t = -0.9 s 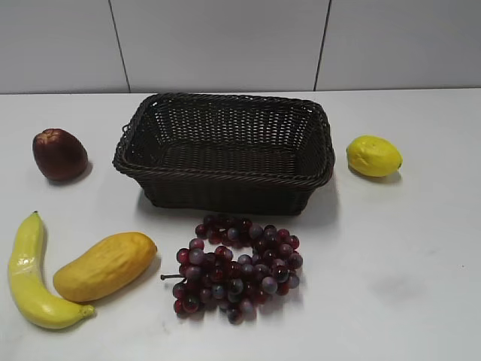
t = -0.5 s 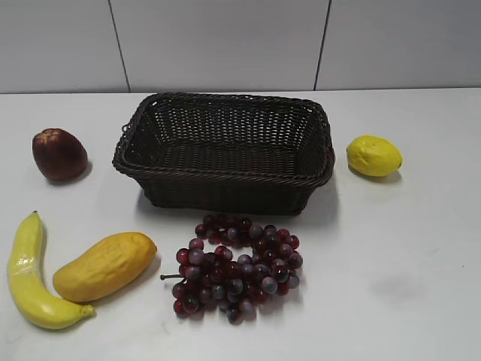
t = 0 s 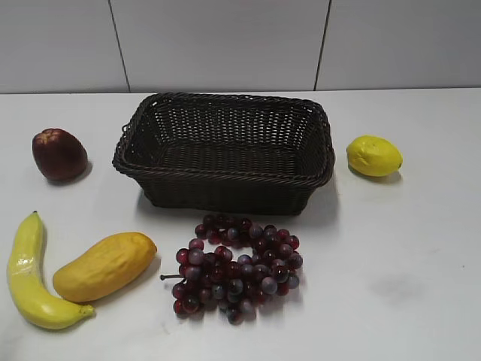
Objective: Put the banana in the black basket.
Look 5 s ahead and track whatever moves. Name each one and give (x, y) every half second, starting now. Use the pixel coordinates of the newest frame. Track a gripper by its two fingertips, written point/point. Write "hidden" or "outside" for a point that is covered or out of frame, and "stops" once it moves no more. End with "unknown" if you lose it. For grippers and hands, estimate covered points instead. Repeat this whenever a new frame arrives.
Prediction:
yellow banana: (35, 286) (35, 286) (35, 286) (35, 286) (35, 286) (34, 287) (33, 288) (26, 243) (13, 138) (2, 29) (79, 7)
robot's left gripper: outside outside outside outside/(8, 254) outside/(48, 247) outside/(49, 259) (11, 279)/(60, 262) (8, 288)/(43, 277) outside/(3, 239) outside outside

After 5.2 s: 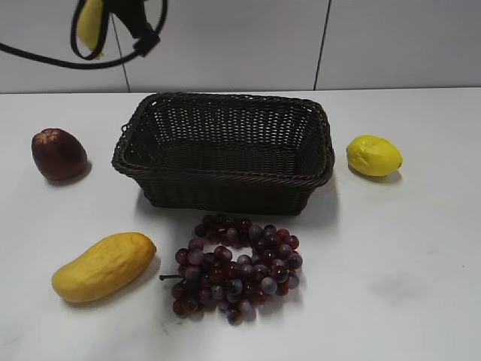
yellow banana: (107, 5) (192, 48) (204, 72) (207, 93) (216, 157) stops
robot's left gripper: outside (215, 31)/(217, 63) (222, 53)/(225, 83) (218, 46)/(223, 89) (200, 11)/(213, 65) (71, 31)/(100, 63) outside outside outside stops

